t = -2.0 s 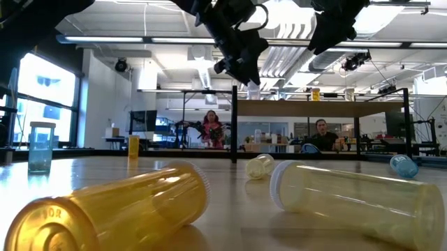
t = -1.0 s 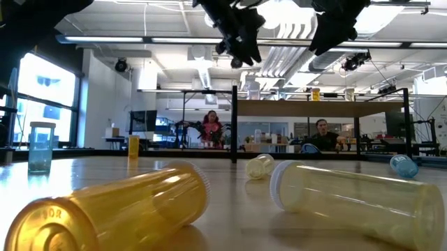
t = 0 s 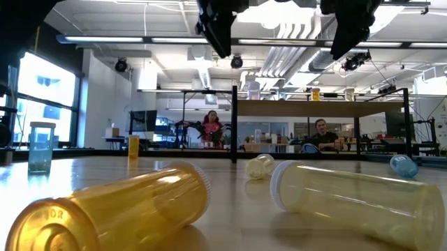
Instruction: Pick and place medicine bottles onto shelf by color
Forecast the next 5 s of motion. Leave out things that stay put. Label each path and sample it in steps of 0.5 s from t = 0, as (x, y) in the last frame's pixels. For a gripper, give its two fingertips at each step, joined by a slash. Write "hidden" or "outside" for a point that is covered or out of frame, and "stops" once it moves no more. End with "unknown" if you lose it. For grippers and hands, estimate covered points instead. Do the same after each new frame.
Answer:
blue medicine bottle: (404, 166) (404, 166) (404, 166) (404, 166) (404, 166) (404, 166) (404, 166) (404, 166) (405, 166) (401, 165) (364, 148)
robot's left gripper: (222, 58)/(227, 56) (196, 58)/(199, 55) (161, 63)/(164, 61) (172, 74)/(175, 71) (190, 60)/(192, 56) stops
robot's right gripper: (332, 55)/(335, 60) (341, 46)/(341, 51) (337, 35)/(336, 41) (357, 60)/(363, 67) (383, 96)/(397, 102) (389, 123)/(409, 131) (397, 144)/(420, 149) (390, 162)/(416, 166) (395, 176)/(421, 179) (404, 177)/(415, 178) (364, 160)/(370, 162)

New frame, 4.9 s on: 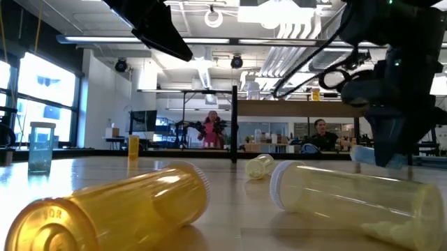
blue medicine bottle: (378, 157) (311, 112) hidden hidden hidden hidden hidden hidden hidden (225, 16) (236, 36)
robot's left gripper: (190, 59)/(191, 57) (191, 60)/(193, 55) (213, 31)/(214, 18) outside outside outside outside outside outside (225, 34)/(226, 30) (241, 50)/(243, 46)
robot's right gripper: (378, 167)/(385, 168) (312, 122)/(315, 125) (265, 39)/(265, 44) outside outside outside outside outside outside/(249, 4) outside/(245, 1) (239, 9)/(236, 20)

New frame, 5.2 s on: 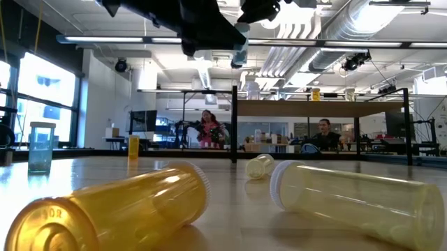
blue medicine bottle: (240, 44) (245, 33) (246, 33) (251, 27) (255, 21) (276, 7) (299, 32) (293, 64) (287, 85) (286, 91) (286, 91)
robot's left gripper: (242, 47)/(245, 43) (246, 37)/(249, 32) (247, 34)/(250, 30) (245, 38)/(250, 32) (243, 36)/(250, 26) (234, 22)/(240, 12) (216, 4)/outside (213, 7)/outside stops
robot's right gripper: (243, 12)/(240, 24) (242, 18)/(240, 27) (241, 19)/(239, 25) (241, 21)/(240, 25) (247, 16)/(246, 20) outside (299, 20)/(300, 22) (288, 56)/(291, 58) (282, 82)/(285, 83) (281, 86)/(284, 88) (281, 87)/(285, 89)

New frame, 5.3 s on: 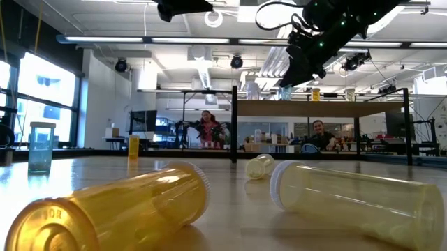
orange medicine bottle: (133, 146) (133, 146) (133, 146) (133, 146) (133, 146) (133, 146) (133, 146) (135, 146) (157, 122) (186, 91) (201, 77)
robot's left gripper: (213, 8)/outside (210, 17)/(212, 7) (176, 68)/(182, 67) (148, 114)/(160, 113) (133, 139)/(147, 140) (125, 149)/(140, 151) (126, 156)/(141, 158) (131, 157)/(137, 158) (155, 151)/(160, 152) (192, 113)/(194, 112) (207, 85)/(209, 83)
robot's right gripper: (281, 88)/(285, 89) (280, 84)/(286, 86) (283, 58)/(289, 62) (282, 50)/(285, 55) (282, 50)/(285, 55) (282, 50)/(285, 55) (282, 50)/(285, 55) (282, 50)/(285, 55) (281, 46)/(283, 52) (281, 31)/(280, 40) (263, 31)/(260, 41)

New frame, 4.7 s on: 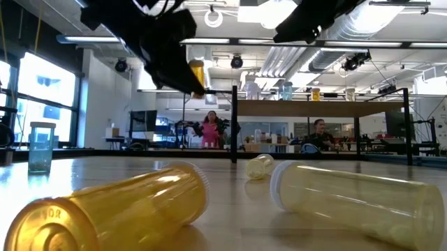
orange medicine bottle: (197, 79) (205, 75) (215, 75) (226, 56) (230, 49) (233, 48) (233, 49) (235, 51) (265, 33) (292, 25) (312, 58)
robot's left gripper: (201, 97)/(203, 94) (208, 86)/(210, 83) (221, 91)/(223, 89) (232, 73)/(235, 70) (234, 66)/(237, 64) (239, 61)/(241, 58) (238, 63)/(241, 60) (237, 64)/(242, 59) (232, 53)/(237, 48) (230, 55)/(234, 51) (229, 56)/(233, 51)
robot's right gripper: (276, 32)/(274, 41) (252, 34)/(249, 43) (235, 46)/(234, 53) (226, 31)/(226, 40) (225, 28)/(224, 37) (224, 28)/(224, 36) (224, 31)/(224, 37) (226, 38)/(227, 42) (253, 11)/(254, 15) (288, 17)/(289, 20) (307, 51)/(311, 53)

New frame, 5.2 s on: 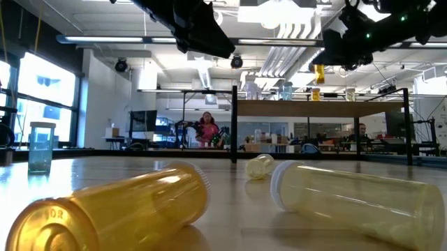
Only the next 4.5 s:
orange medicine bottle: (319, 71) (328, 86) (325, 90) stops
robot's left gripper: (229, 56)/(233, 51) (229, 56)/(233, 52) (230, 56)/(233, 51) (230, 56)/(233, 51) (230, 56)/(233, 51) (228, 58)/(234, 51) (222, 69)/(228, 59) (225, 71)/(232, 57) (235, 91)/(246, 79) (237, 142)/(250, 135)
robot's right gripper: (312, 62)/(317, 63) (321, 75)/(327, 77) (316, 85)/(322, 86) (316, 85)/(322, 86) (315, 85)/(324, 87) (317, 73)/(326, 76) (316, 54)/(324, 57) (311, 46)/(319, 49) stops

